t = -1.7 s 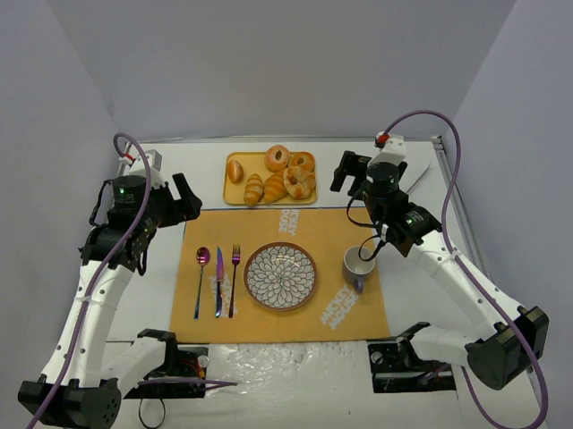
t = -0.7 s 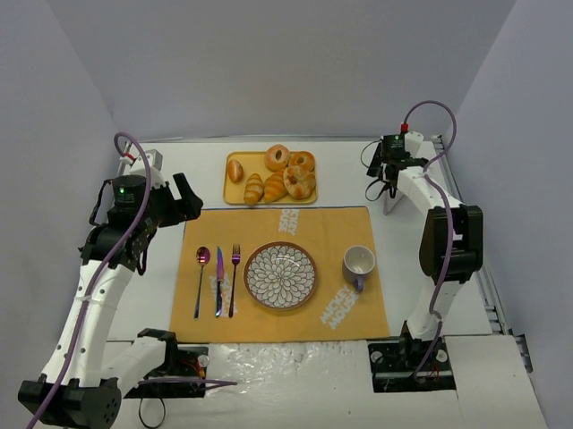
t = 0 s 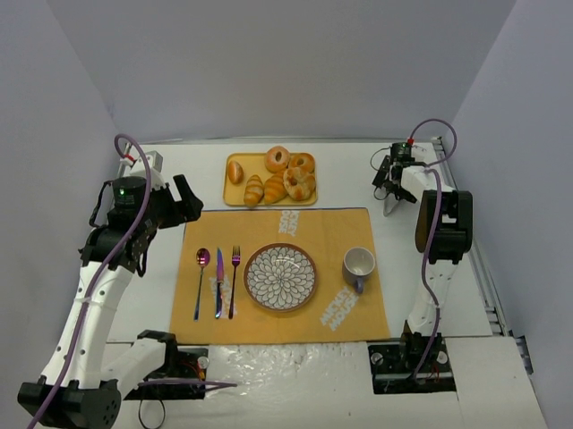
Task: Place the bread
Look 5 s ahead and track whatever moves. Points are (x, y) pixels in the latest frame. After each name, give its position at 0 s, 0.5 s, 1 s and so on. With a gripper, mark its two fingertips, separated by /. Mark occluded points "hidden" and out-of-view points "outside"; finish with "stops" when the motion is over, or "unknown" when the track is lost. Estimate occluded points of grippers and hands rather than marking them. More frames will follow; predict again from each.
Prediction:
metal tongs: (400, 181) (403, 177) (405, 172) (408, 168) (386, 158) (346, 170) (320, 185) (316, 193) (313, 191) (316, 192) (319, 187)
right gripper: (376, 185)/(406, 199) (381, 183)/(405, 195) (385, 181)/(405, 191) (390, 179)/(405, 186) (373, 169)/(390, 172) (341, 180)/(360, 177) (318, 198)/(336, 190) (313, 207)/(331, 198) (309, 209)/(326, 200) (313, 206)/(329, 198) (317, 201)/(331, 193)

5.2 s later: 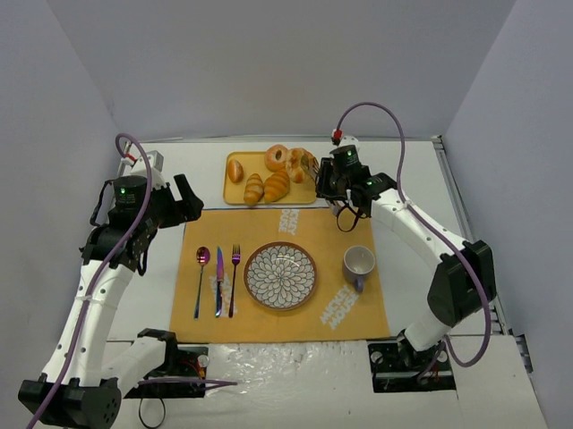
metal tongs: (322, 183) (307, 221) (310, 251) (306, 262) (302, 267) (301, 268) (301, 268) (301, 267) (300, 256) (293, 209) (287, 184)
large twisted ring bread: (300, 165) (274, 203) (280, 238) (277, 249) (273, 255) (270, 257) stops
right gripper: (320, 197)/(334, 189) (310, 236)/(323, 222) (311, 267)/(323, 252) (306, 279)/(318, 263) (300, 285)/(313, 269) (299, 288)/(312, 271) (298, 289)/(313, 269) (296, 289)/(315, 267) (294, 280)/(317, 258) (285, 232)/(308, 220) (279, 204)/(301, 197)

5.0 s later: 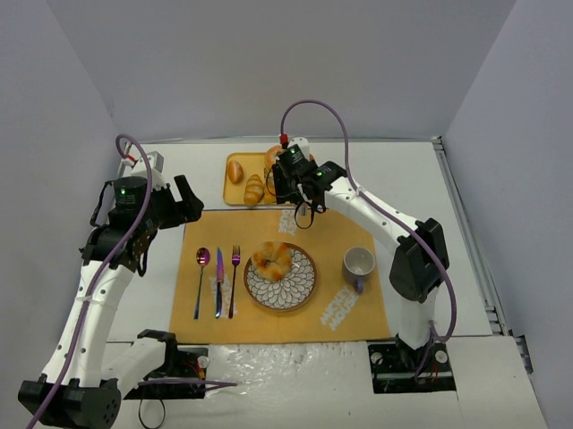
metal tongs: (286, 183) (284, 183) (284, 183) (284, 184) (285, 188) (287, 189) (292, 181) (300, 187) (314, 213) (324, 255) (329, 280)
orange striped croissant: (277, 186) (277, 186) (277, 186) (277, 186) (276, 186) (276, 185) (277, 173) (282, 175) (289, 196) (292, 240) (299, 268)
right gripper: (278, 203)/(301, 197) (276, 202)/(298, 196) (276, 202)/(297, 196) (276, 203)/(297, 196) (278, 205)/(297, 198) (281, 205)/(297, 199) (285, 197)/(302, 190) (295, 202)/(312, 192) (316, 229)/(330, 214) (328, 271)/(339, 254) (331, 295)/(342, 277)

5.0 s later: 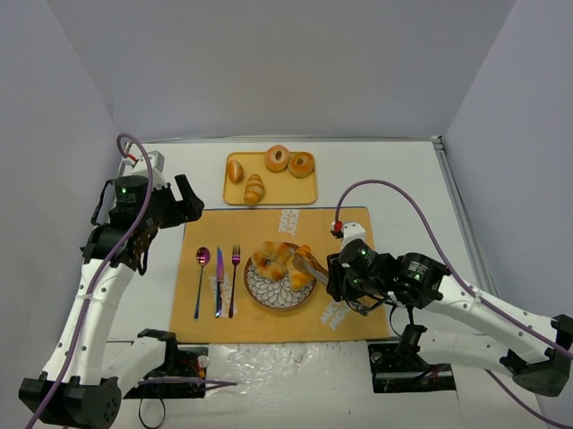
metal tongs: (329, 282) (325, 286) (323, 285) (323, 271) (346, 195) (395, 162) (393, 170) (390, 178) (389, 183) stops
right gripper: (331, 296)/(342, 278) (328, 302)/(339, 283) (325, 305)/(341, 282) (323, 291)/(341, 268) (335, 214)/(361, 208) (378, 177)/(399, 182) (376, 178)/(397, 187) (371, 182)/(397, 192) (370, 186)/(400, 198) (369, 186)/(404, 200) (359, 179)/(401, 191)

